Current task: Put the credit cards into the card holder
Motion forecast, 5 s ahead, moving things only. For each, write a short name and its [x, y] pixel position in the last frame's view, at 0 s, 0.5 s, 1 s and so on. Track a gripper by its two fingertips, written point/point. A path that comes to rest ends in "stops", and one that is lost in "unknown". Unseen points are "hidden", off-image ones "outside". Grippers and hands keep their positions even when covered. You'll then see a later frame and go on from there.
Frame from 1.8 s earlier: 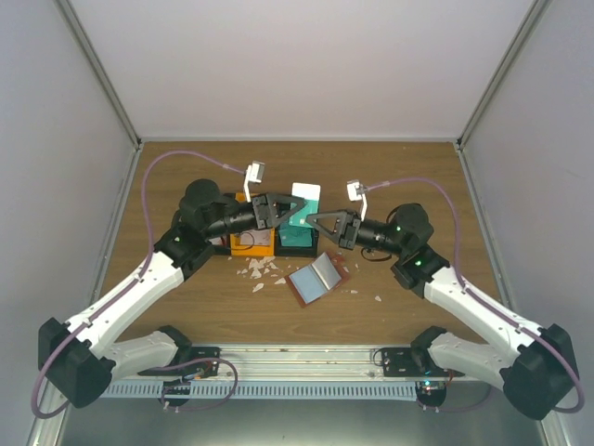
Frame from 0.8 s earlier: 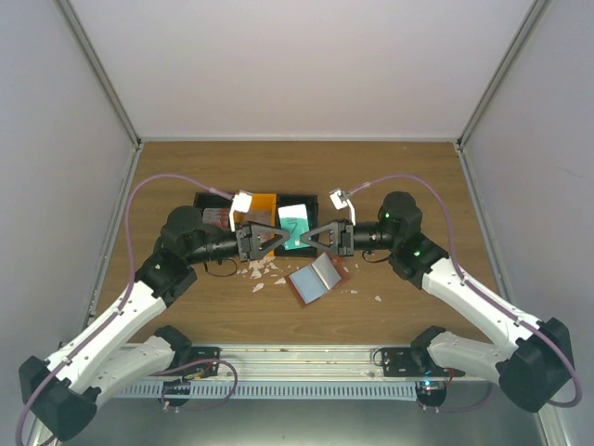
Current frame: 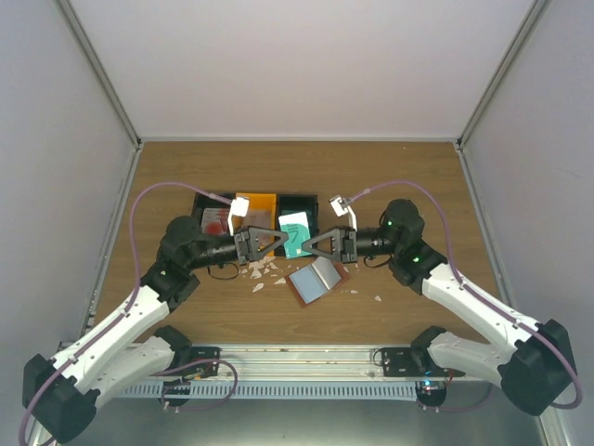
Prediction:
teal credit card: [295, 235] [291, 242] [287, 270] [288, 270] [292, 269] [297, 268] [304, 267] [316, 270] [321, 278] [317, 280] [313, 281]
robot's left gripper: [286, 236]/[286, 236] [283, 244]/[283, 244] [281, 269]/[281, 269] [281, 271]/[281, 271] [281, 271]/[281, 271] [290, 266]/[290, 266] [291, 265]/[291, 265] [282, 279]/[291, 275] [285, 281]/[288, 280] [284, 286]/[286, 285] [286, 286]/[287, 285]
robot's right gripper: [303, 247]/[303, 246] [309, 246]/[321, 244] [331, 273]/[355, 269] [338, 281]/[346, 280] [330, 273]/[350, 276] [305, 269]/[319, 270] [304, 268]/[304, 268] [322, 269]/[323, 269] [324, 278]/[324, 278] [319, 281]/[319, 282] [317, 282]/[318, 282]

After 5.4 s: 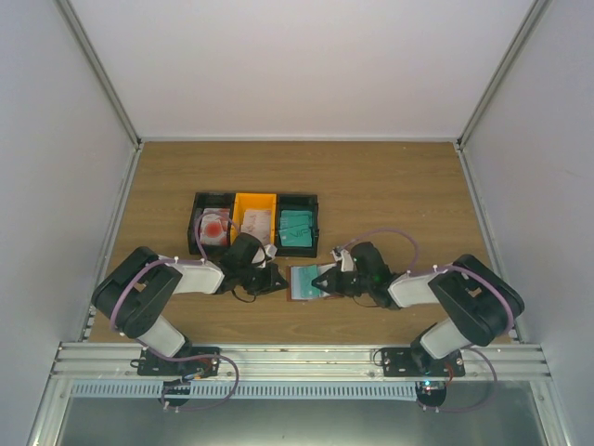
robot's left gripper: [287, 286]/[288, 286] [289, 287]/[290, 287] [291, 287]/[292, 287] [288, 289]/[293, 288] [292, 289]/[298, 288] [294, 288]/[300, 286] [298, 287]/[305, 286] [296, 280]/[303, 278] [292, 283]/[300, 281] [291, 286]/[300, 284] [296, 287]/[303, 286]

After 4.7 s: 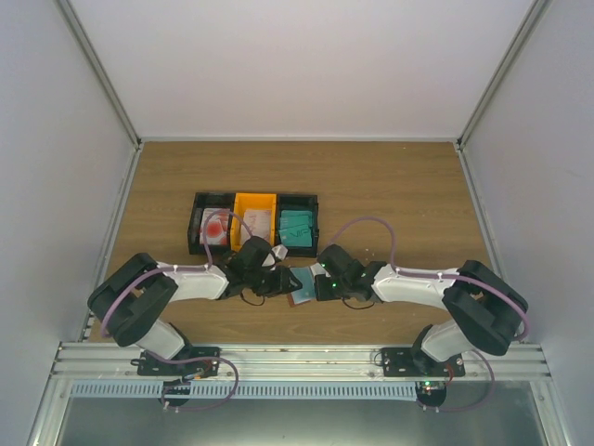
teal credit card: [303, 284] [303, 284] [307, 282] [319, 279] stops
robot's left gripper: [293, 288]/[301, 286] [299, 286]/[305, 285] [301, 284]/[309, 282] [321, 274]/[332, 273] [314, 263]/[330, 263] [249, 243]/[270, 239] [224, 257]/[240, 249] [231, 259]/[244, 251] [234, 258]/[247, 250] stops
robot's right gripper: [316, 289]/[318, 289] [316, 289]/[318, 289] [326, 273]/[342, 273] [342, 272]/[361, 275] [341, 262]/[361, 264] [299, 234]/[320, 229] [275, 226]/[292, 220] [292, 224]/[303, 214] [290, 235]/[298, 220] [290, 240]/[294, 230] [290, 244]/[293, 237]

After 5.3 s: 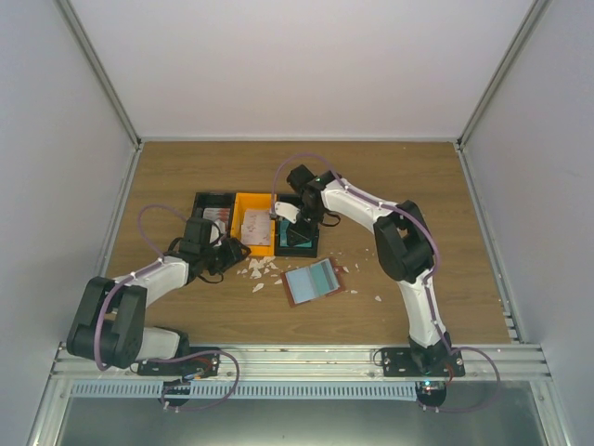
robot's right gripper: [290, 245]/[291, 240] [291, 240]/[297, 227] [289, 246]/[294, 234] [289, 245]/[292, 238] [287, 252]/[289, 245] [286, 254]/[288, 248] [281, 251]/[285, 240] [282, 259]/[288, 243] [280, 263]/[284, 251] [283, 260]/[285, 252] [285, 256]/[286, 251]

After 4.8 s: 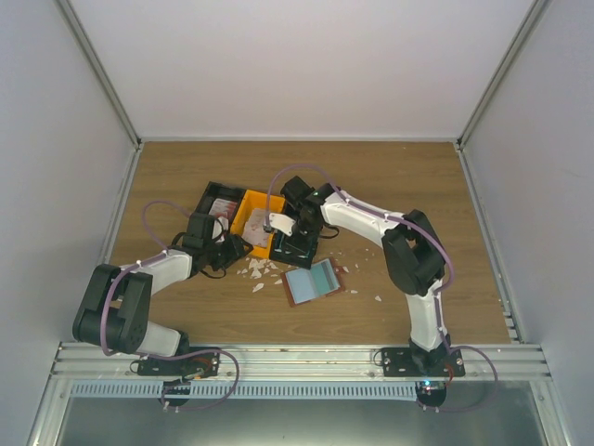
teal credit card: [294, 242] [294, 242] [295, 232] [301, 226] [328, 251] [334, 263] [320, 271] [311, 269] [281, 265] [271, 269] [272, 273]
robot's left gripper: [240, 255]/[251, 247] [240, 254]/[251, 247] [240, 254]/[251, 247] [233, 236]/[251, 228] [245, 222]/[266, 221] [296, 248]/[304, 259] [307, 266]/[308, 274] [311, 269]/[311, 269] [278, 265]/[279, 265] [267, 270]/[267, 270] [269, 275]/[269, 275]
robot's right gripper: [284, 257]/[286, 251] [286, 252]/[287, 250] [287, 240]/[288, 240] [299, 218]/[299, 217] [334, 246]/[335, 245] [342, 255]/[342, 255] [327, 262]/[327, 262] [324, 263]/[327, 260] [323, 265]/[333, 265] [311, 262]/[318, 261] [305, 245]/[309, 244]

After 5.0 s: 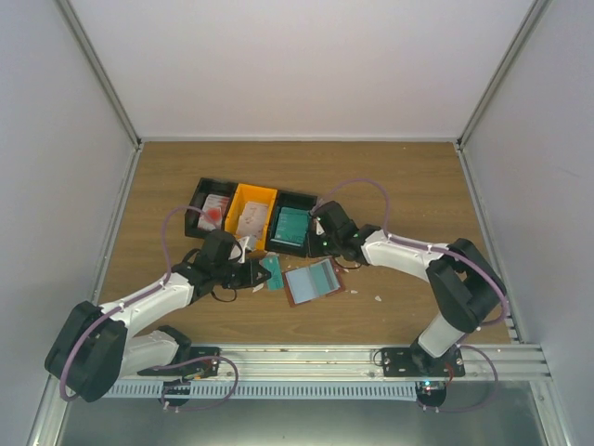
teal credit card: [272, 273] [285, 279] [298, 284] [305, 280] [308, 279] [307, 283] [308, 283] [311, 282] [316, 281] stops
robot's left gripper: [269, 275]/[270, 275] [280, 279]/[280, 279] [295, 284]/[295, 284] [302, 280]/[302, 280] [305, 282]/[305, 282] [303, 285]/[304, 285] [305, 285]/[305, 285] [307, 285]/[308, 285] [312, 282]/[313, 281] [309, 284]/[317, 280] [301, 286]/[311, 282]
robot's right gripper: [306, 244]/[309, 243] [318, 254]/[333, 252] [335, 283]/[348, 282] [337, 283]/[344, 282] stops

